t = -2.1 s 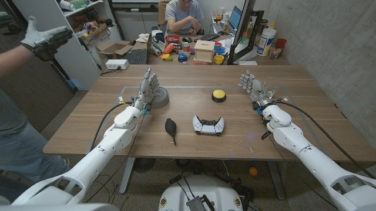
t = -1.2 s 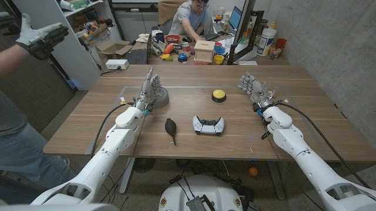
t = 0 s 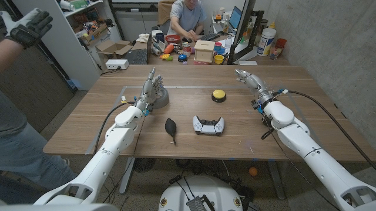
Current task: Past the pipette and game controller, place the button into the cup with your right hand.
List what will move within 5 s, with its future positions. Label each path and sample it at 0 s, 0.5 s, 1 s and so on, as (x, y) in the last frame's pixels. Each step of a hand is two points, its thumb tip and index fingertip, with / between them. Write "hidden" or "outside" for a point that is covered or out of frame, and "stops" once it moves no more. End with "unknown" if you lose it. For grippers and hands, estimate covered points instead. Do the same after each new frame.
right robot hand: (236, 69)/(236, 72) (229, 74)/(231, 70) (224, 79)/(228, 71) (222, 85)/(224, 72) (219, 90)/(219, 75) (215, 93)/(216, 78) (214, 96)/(214, 80) (215, 98)/(212, 83) (215, 100)/(210, 86) (215, 102)/(210, 88) (215, 102)/(211, 90)
operator's gloved right hand: (2, 13)/(39, 9) (4, 18)/(39, 10) (8, 22)/(39, 12) (15, 22)/(36, 14) (21, 24)/(38, 18) (26, 26)/(43, 22) (30, 28)/(48, 25) (33, 31)/(51, 28) (38, 35)/(53, 32) (44, 40)/(58, 37) (49, 47)/(63, 44)
seated person's hand, image left: (193, 39)/(190, 42) (185, 43)/(183, 47) (178, 41)/(175, 44) (178, 30)/(177, 33) (177, 28)/(178, 30) (175, 31)/(177, 33) stops

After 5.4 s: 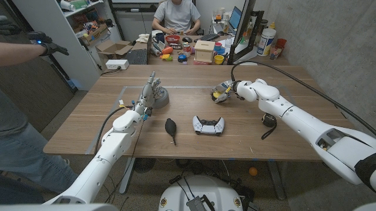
yellow button with black base: (219, 96) (219, 97) (220, 97) (220, 95) (222, 90) (225, 85) (229, 80) (235, 76) (244, 73) (252, 73) (259, 73)
left robot hand: (154, 72)/(159, 79) (155, 71)/(160, 78) (156, 71)/(161, 78) (158, 71)/(163, 78) (160, 69)/(164, 76) (160, 67)/(165, 74) (161, 65)/(165, 72) (160, 63)/(164, 70) (159, 61)/(163, 68) (157, 60)/(162, 66) (156, 58)/(160, 65)
right robot hand: (216, 102)/(211, 91) (216, 103)/(211, 92) (217, 104)/(211, 93) (217, 101)/(212, 91) (219, 96)/(214, 86) (222, 90)/(217, 81) (225, 85)/(221, 76) (231, 80)/(227, 71) (240, 77)/(236, 68) (247, 77)/(244, 67) (254, 76)/(251, 67)
operator's gloved right hand: (53, 53)/(67, 50) (49, 49)/(63, 46) (46, 46)/(59, 42) (43, 41)/(56, 37) (43, 36)/(55, 31) (43, 31)/(56, 26) (43, 26)/(56, 20) (46, 24)/(59, 17) (49, 28)/(64, 17) (54, 31)/(69, 19) (60, 33)/(75, 21)

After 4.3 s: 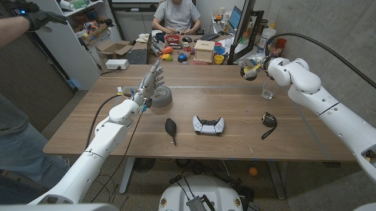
yellow button with black base: (249, 73) (256, 73) (263, 73) (268, 74) (272, 74) (276, 76) (276, 78) (275, 79) (274, 81) stops
right robot hand: (244, 77)/(241, 67) (251, 76)/(248, 67) (257, 77)/(255, 68) (262, 77)/(260, 69) (265, 78)/(265, 70) (269, 79)/(268, 72) (270, 81)/(269, 73) (268, 81)/(268, 72) (266, 79)/(267, 70) (265, 77)/(266, 68) (260, 71)/(263, 61)
operator's gloved right hand: (52, 30)/(67, 18) (58, 32)/(73, 20) (63, 34)/(79, 21) (69, 35)/(83, 23) (72, 36)/(88, 26) (76, 40)/(92, 31) (77, 43)/(93, 33) (71, 41)/(89, 26) (66, 38)/(85, 22) (61, 34)/(81, 18) (45, 12)/(61, 4)
seated person's hand, image left: (175, 30)/(176, 32) (175, 30)/(176, 32) (175, 30)/(176, 32) (175, 30)/(176, 32) (175, 29)/(176, 31) (175, 27)/(177, 29) (172, 16)/(173, 15) (171, 14)/(173, 13) (170, 11)/(172, 10) stops
seated person's hand, image right: (186, 31)/(184, 33) (186, 31)/(184, 33) (186, 31)/(184, 33) (186, 31)/(184, 33) (186, 31)/(184, 33) (185, 30)/(183, 31) (183, 15)/(181, 15) (184, 14)/(182, 13) (183, 10)/(181, 9) (183, 8)/(180, 7) (182, 7)/(180, 6)

